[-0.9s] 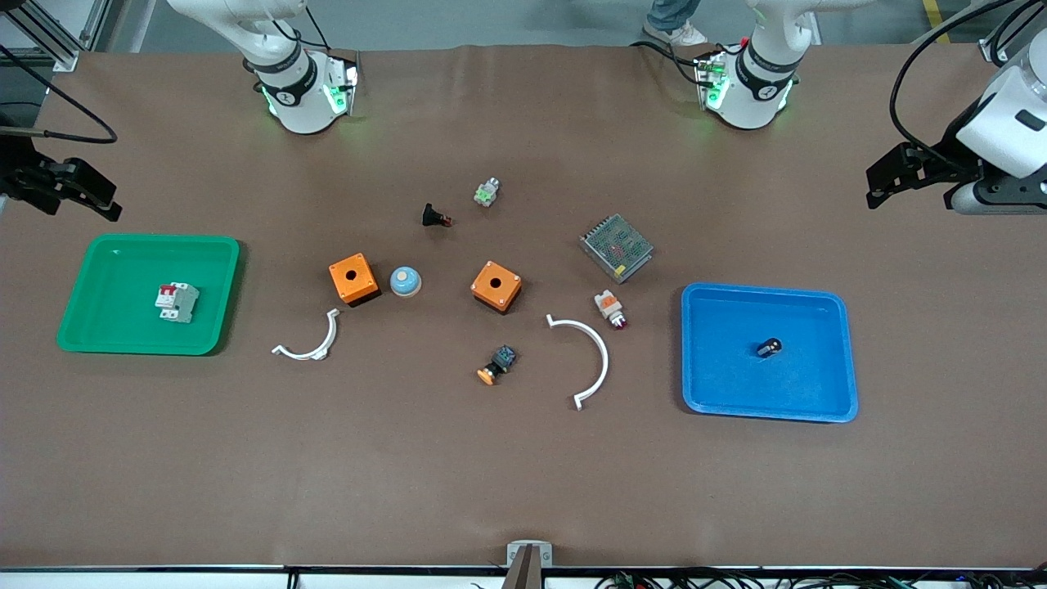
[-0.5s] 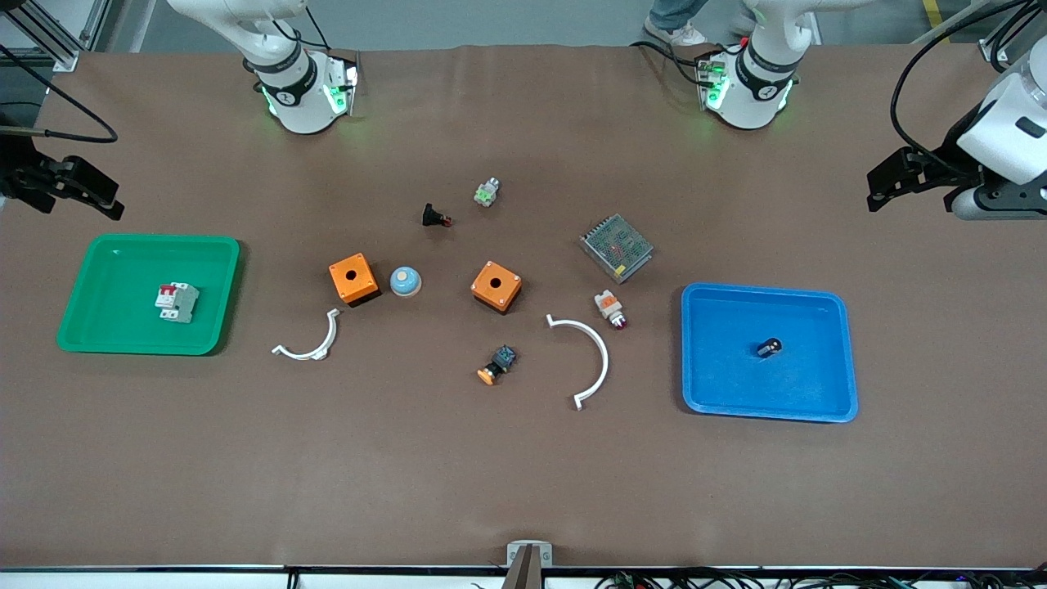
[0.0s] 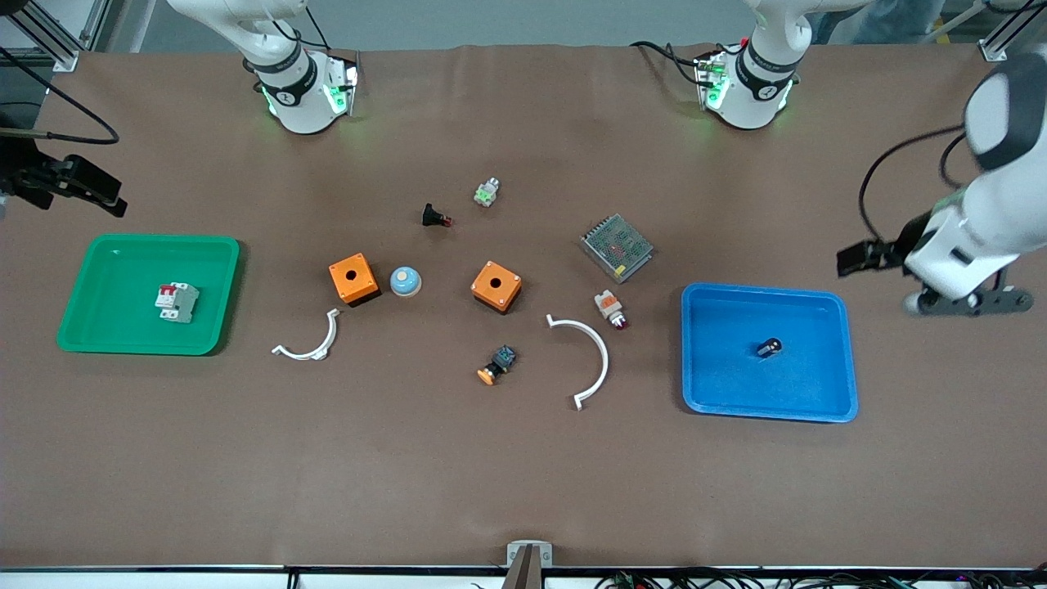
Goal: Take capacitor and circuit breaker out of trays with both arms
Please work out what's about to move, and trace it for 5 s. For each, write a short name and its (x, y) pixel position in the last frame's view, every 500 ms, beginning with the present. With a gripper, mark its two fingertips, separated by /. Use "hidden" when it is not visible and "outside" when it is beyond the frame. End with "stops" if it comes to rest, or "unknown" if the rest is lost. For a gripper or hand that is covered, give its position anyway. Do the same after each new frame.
small black capacitor: (769, 347) (769, 347) (769, 347) (769, 347) (743, 336) (645, 294) (546, 247) hidden hidden (555, 242) (555, 242)
white circuit breaker with red switches: (177, 301) (177, 301) (177, 301) (177, 301) (177, 302) (188, 309) (254, 331) (342, 352) (355, 362) stops
robot's left gripper: (841, 273)/(900, 271) (788, 329)/(835, 327) (759, 351)/(795, 350) (760, 350)/(778, 349) (758, 352)/(774, 352) (641, 301)/(657, 300) (554, 255)/(569, 252) (543, 246)/(558, 241) (552, 276)/(591, 258) (661, 321)/(712, 301) (798, 306)/(861, 294)
robot's right gripper: (55, 203)/(122, 210) (96, 244)/(151, 251) (112, 296)/(158, 296) (140, 306)/(182, 303) (163, 308)/(182, 306) (172, 316)/(190, 314) (250, 337)/(268, 339) (335, 356)/(352, 362) (337, 365)/(361, 374) (219, 346)/(268, 355) (137, 291)/(195, 297)

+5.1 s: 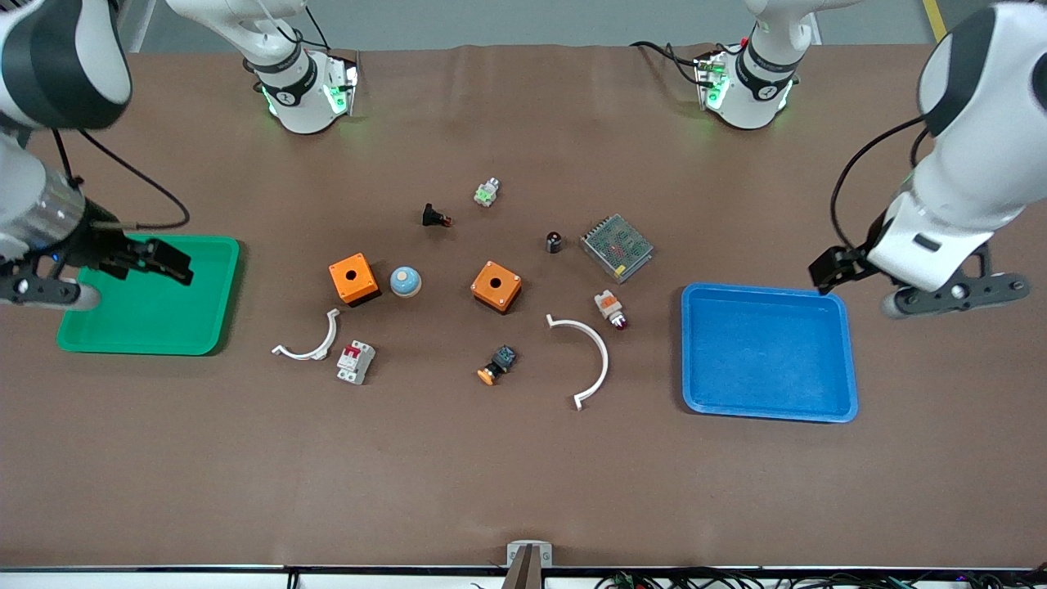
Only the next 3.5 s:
robot's left gripper: (820, 291)/(886, 281) (843, 246)/(911, 242) (862, 214)/(930, 211) (858, 205)/(927, 202) stops
robot's right gripper: (130, 275)/(189, 280) (138, 233)/(199, 238) (83, 233)/(146, 241) (50, 227)/(115, 237) stops

